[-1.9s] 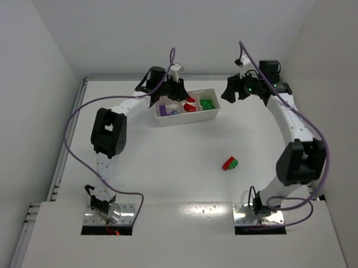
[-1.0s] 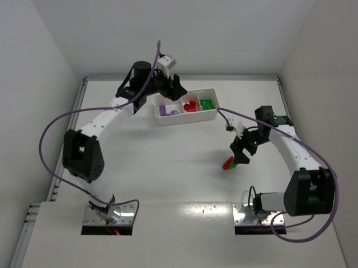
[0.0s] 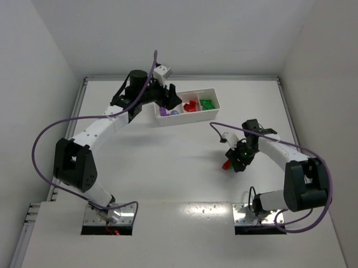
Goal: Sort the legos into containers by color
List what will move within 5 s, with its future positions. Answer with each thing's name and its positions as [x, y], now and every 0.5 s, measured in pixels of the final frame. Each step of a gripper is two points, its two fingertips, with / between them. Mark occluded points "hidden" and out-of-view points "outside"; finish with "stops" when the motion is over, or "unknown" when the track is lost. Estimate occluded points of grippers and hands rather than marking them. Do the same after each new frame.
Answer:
green lego piece: [233, 164] [232, 161] [226, 160] [227, 163] stops
robot's right gripper: [235, 171]/[240, 164] [238, 170]/[240, 167] [228, 153]/[231, 150] [222, 156]/[227, 149] [222, 155]/[230, 148] [223, 158]/[233, 153] [223, 161]/[231, 158] [224, 161]/[231, 158] [221, 157]/[229, 155] [223, 157]/[230, 155] [226, 156]/[231, 155]

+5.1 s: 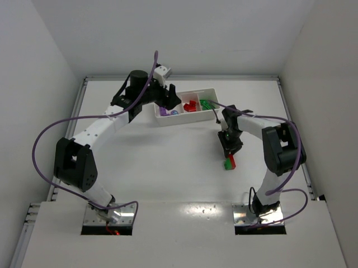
long red lego brick: [232, 161] [234, 162] [221, 139] [214, 123] [206, 116] [203, 117] [201, 118] [201, 118] [208, 117] [230, 116] [233, 118]
green lego piece: [228, 164] [230, 166] [216, 142] [208, 125] [201, 117] [197, 117] [196, 117] [196, 117] [198, 116] [202, 110] [206, 106]
robot's left gripper: [170, 93]/[181, 101] [171, 94]/[181, 101] [172, 107]/[181, 114] [181, 126]/[187, 133] [192, 120]/[199, 127] [190, 118]/[199, 125] [194, 117]/[201, 123] [195, 118]/[200, 122] [196, 118]/[200, 122] [199, 111]/[203, 115] [208, 97]/[212, 100]
robot's right gripper: [226, 156]/[231, 155] [228, 160]/[232, 159] [216, 142]/[219, 141] [210, 116]/[214, 116] [202, 109]/[206, 109] [198, 109]/[202, 109] [196, 110]/[199, 110] [198, 111]/[202, 111] [211, 107]/[215, 107] [232, 107]/[237, 107] [235, 114]/[240, 114]

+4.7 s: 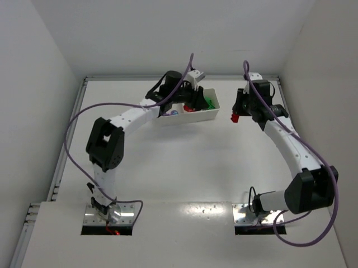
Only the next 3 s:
long red lego brick: [235, 117] [232, 119] [226, 118] [201, 108] [187, 103] stops
robot's left gripper: [205, 102]/[209, 105] [205, 99]/[212, 103] [196, 86]/[208, 92] [138, 66]/[152, 68] [141, 86]/[154, 86] [137, 93]/[152, 94] [118, 110]/[135, 112]
robot's right gripper: [235, 108]/[239, 108] [235, 114]/[239, 114] [224, 109]/[228, 109] [196, 95]/[199, 95] [190, 96]/[194, 96] [185, 98]/[198, 95] [223, 115]/[240, 109]

